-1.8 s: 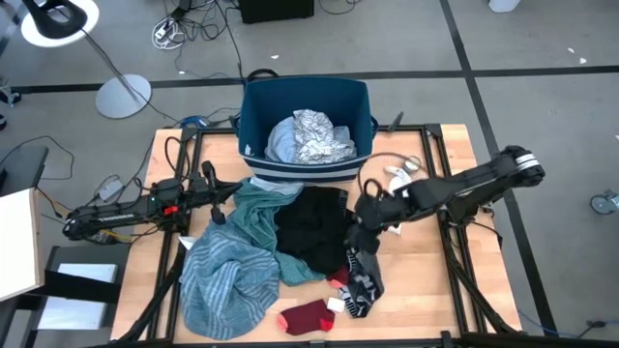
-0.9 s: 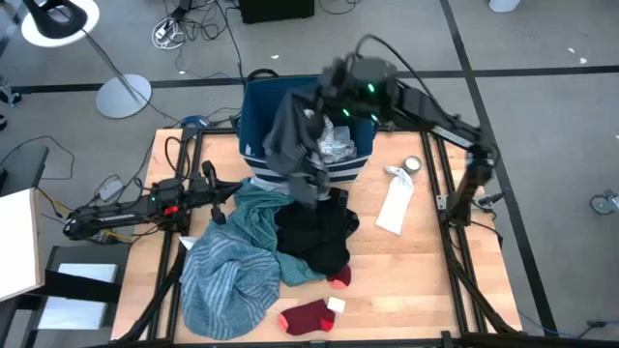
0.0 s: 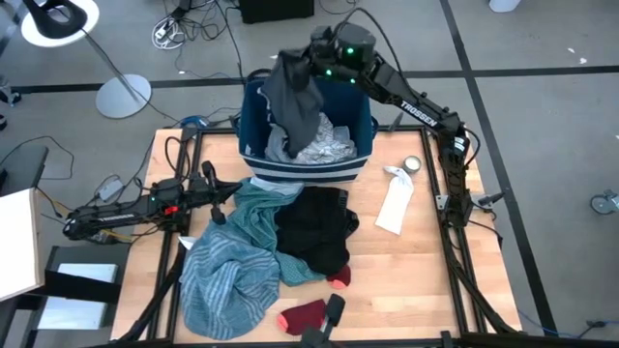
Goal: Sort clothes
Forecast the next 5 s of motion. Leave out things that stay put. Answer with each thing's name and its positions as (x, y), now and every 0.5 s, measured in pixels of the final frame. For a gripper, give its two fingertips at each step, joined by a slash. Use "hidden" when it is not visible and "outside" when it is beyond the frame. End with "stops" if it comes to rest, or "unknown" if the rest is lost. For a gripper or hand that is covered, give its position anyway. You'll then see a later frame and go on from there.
dark gray underwear with lettered waistband: (293, 101) (289, 128) (290, 133) stops
robot's left gripper: (242, 185)/(242, 185) (242, 185)/(242, 185) (242, 185)/(242, 185) (242, 185)/(242, 185) (242, 185)/(242, 185) (242, 185)/(242, 185) (242, 184)/(242, 185) (238, 181)/(238, 182) (239, 193)/(239, 194) (246, 204)/(246, 206) (244, 215)/(244, 223)
robot's right gripper: (282, 53)/(282, 53) (303, 103)/(303, 102) (308, 111)/(314, 106) (337, 131)/(342, 123) (359, 164)/(364, 155) (382, 200)/(387, 193) (376, 213)/(379, 208) (368, 215)/(370, 210) stops

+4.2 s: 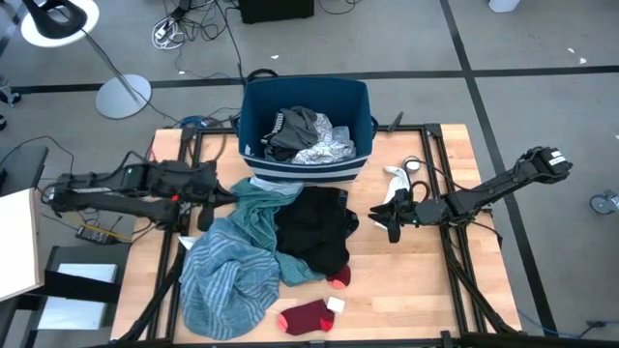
blue striped boxer shorts: (227, 280) (227, 280) (227, 280) (228, 281) (229, 278) (251, 253) (290, 172) (304, 97) (294, 109) (297, 127) (301, 138)
robot's left gripper: (240, 199)/(240, 200) (247, 204)/(247, 210) (235, 228)/(235, 234) (227, 240)/(228, 247) (236, 253)/(236, 253) (264, 191)/(264, 191) (292, 101)/(292, 101) outside (292, 15)/(292, 15) (325, 104)/(325, 104) (317, 140)/(317, 140)

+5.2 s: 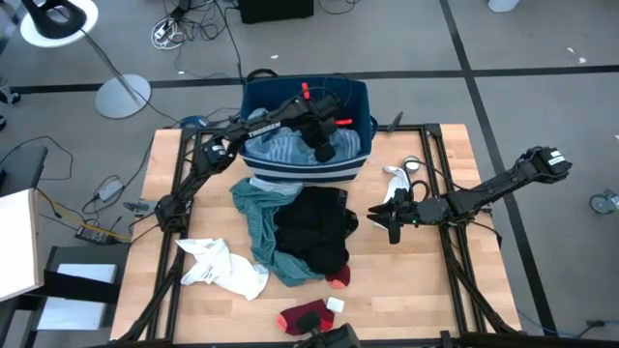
black underwear with white tag: (313, 228) (313, 228) (313, 228) (313, 228) (313, 228) (314, 228) (317, 227) (320, 225) (313, 190) (288, 116) (301, 132)
robot's left gripper: (317, 145)/(318, 146) (313, 134)/(315, 139) (291, 112)/(294, 118) (270, 141)/(271, 148) (288, 187)/(289, 194) (294, 216)/(294, 222) (297, 231)/(297, 236) (305, 220)/(305, 220) (303, 133)/(303, 133) (269, 39)/(269, 39) (285, 113)/(287, 118)

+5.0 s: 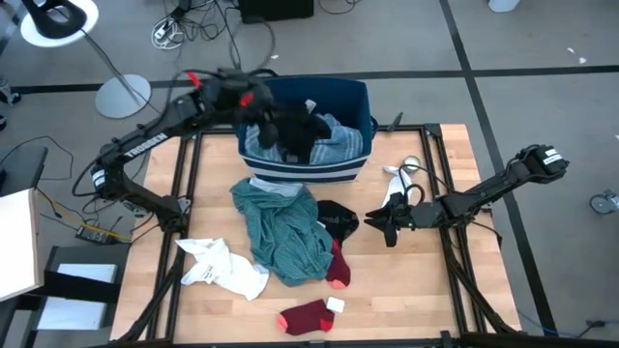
teal patterned boxer shorts: (282, 230) (282, 230) (282, 230) (282, 230) (282, 230) (279, 230) (272, 218) (274, 136) (284, 146) (279, 160) (278, 162)
robot's left gripper: (285, 109)/(286, 113) (277, 139)/(277, 148) (243, 171)/(243, 180) (237, 188)/(237, 197) (239, 193)/(239, 201) stops
robot's right gripper: (364, 221)/(366, 215) (364, 220)/(365, 215) (356, 224)/(356, 217) (317, 228)/(319, 220) (293, 237)/(295, 222) (281, 228)/(281, 227) (254, 177)/(254, 176) (283, 37)/(283, 37) (298, 69)/(298, 69) (284, 150)/(287, 145) (285, 149)/(292, 142)

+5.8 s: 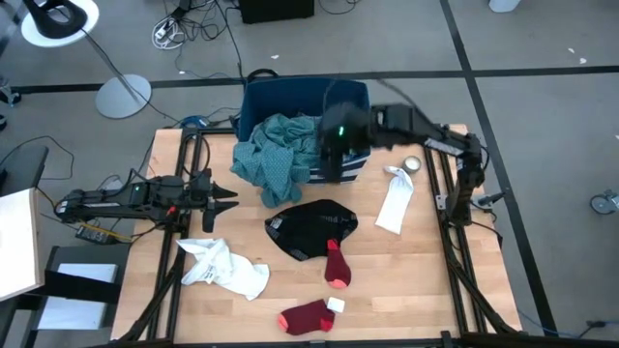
teal patterned boxer shorts: (278, 157) (279, 156) (280, 157) (282, 143) (281, 147) (284, 148) (288, 146) stops
black briefs with printed label: (311, 228) (311, 228) (311, 228) (311, 228) (311, 228) (311, 228) (311, 228) (311, 228) (311, 228) (304, 222) (292, 212)
maroon sock with red toe: (337, 265) (337, 265) (337, 265) (337, 265) (337, 265) (337, 265) (337, 265) (337, 265) (337, 265) (330, 261) (320, 252)
robot's right gripper: (315, 155)/(319, 144) (306, 188)/(307, 184) (276, 180)/(277, 180) (294, 92)/(294, 92) (333, 80)/(333, 80) (283, 125)/(283, 125) (291, 177)/(291, 177) (304, 193)/(304, 193) (303, 200)/(303, 200) (299, 206)/(299, 206) (268, 180)/(268, 180)

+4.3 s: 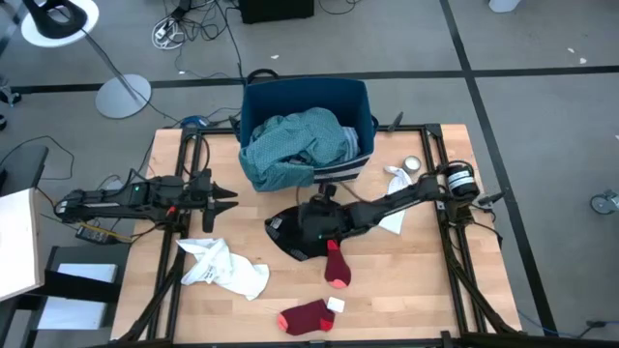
teal patterned boxer shorts: (291, 147) (291, 147) (292, 139) (295, 124) (297, 135) (299, 140) stops
black briefs with printed label: (311, 228) (293, 214) stops
maroon sock with red toe: (337, 265) (321, 254) (318, 249) stops
robot's right gripper: (304, 204)/(304, 204) (277, 195)/(277, 195) (256, 153)/(256, 153) (284, 89)/(284, 89) (274, 112)/(274, 112) (316, 139)/(316, 139) (324, 139)/(324, 139) (322, 125)/(323, 124) (322, 149)/(323, 147) (331, 163)/(332, 161) (355, 207)/(356, 206)

